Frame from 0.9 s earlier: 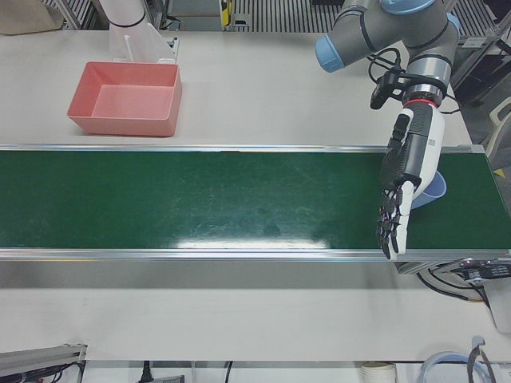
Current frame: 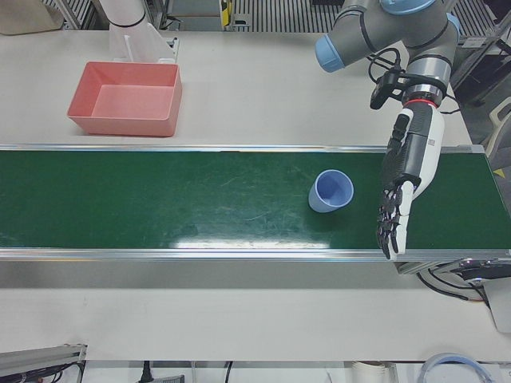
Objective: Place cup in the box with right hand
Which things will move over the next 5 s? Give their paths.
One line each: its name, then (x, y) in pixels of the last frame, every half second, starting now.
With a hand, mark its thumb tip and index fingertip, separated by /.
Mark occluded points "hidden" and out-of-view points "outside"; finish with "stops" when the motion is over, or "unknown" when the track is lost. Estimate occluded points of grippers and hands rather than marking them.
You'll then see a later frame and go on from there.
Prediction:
blue plastic cup: (331, 191) (277, 190) (223, 189) (169, 187) (118, 187) (66, 187) (25, 189) (1, 194) hidden hidden hidden

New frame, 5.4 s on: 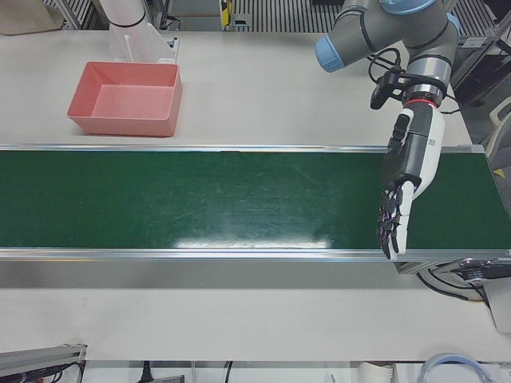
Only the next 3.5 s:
blue plastic cup: hidden hidden hidden hidden (65, 50) (80, 66) (96, 82) (105, 91)
left robot hand: outside outside outside outside (69, 30)/(89, 52) (77, 33)/(97, 61) (86, 36)/(106, 69) (91, 37)/(110, 74)

